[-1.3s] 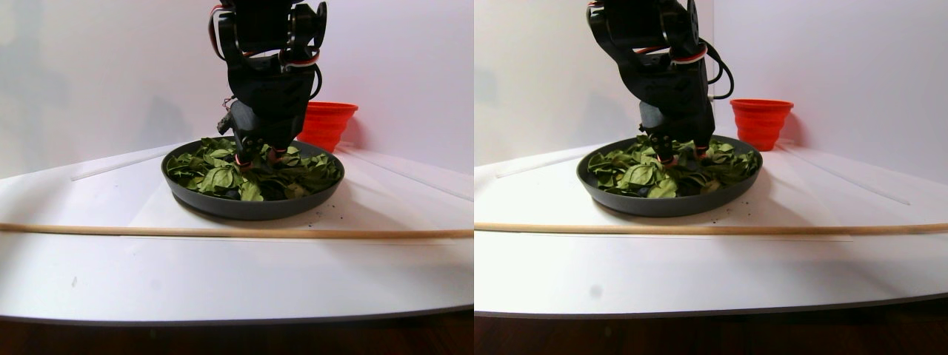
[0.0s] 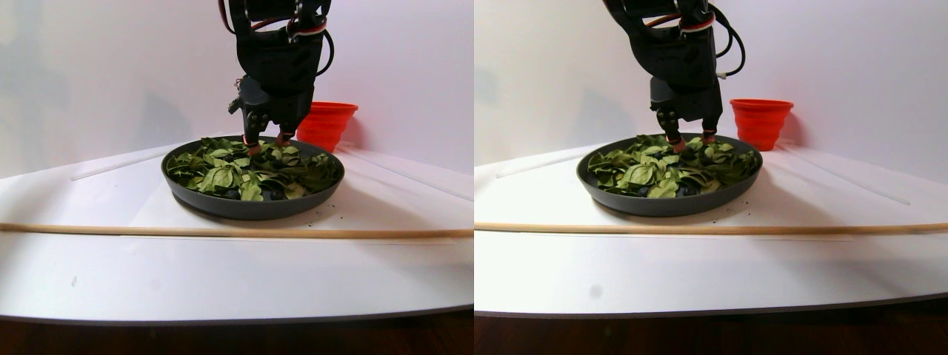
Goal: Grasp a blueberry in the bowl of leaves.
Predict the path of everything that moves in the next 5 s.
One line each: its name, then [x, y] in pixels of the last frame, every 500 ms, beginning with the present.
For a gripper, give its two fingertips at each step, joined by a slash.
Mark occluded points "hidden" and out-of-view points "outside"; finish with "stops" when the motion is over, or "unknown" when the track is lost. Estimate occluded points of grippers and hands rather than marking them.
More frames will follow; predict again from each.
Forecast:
black robot gripper: [253, 154]/[281, 145] [253, 150]/[281, 144] [257, 153]/[286, 146] [259, 157]/[289, 151] [260, 160]/[290, 156] stops

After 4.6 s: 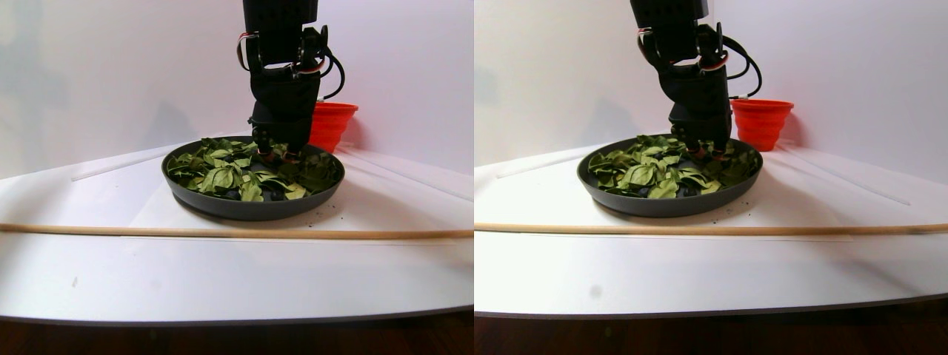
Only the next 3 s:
black robot gripper: [265, 161]/[293, 161] [265, 161]/[293, 161] [268, 164]/[292, 163] [268, 166]/[292, 164] [269, 163]/[293, 159] [271, 150]/[291, 146] [275, 136]/[287, 135]

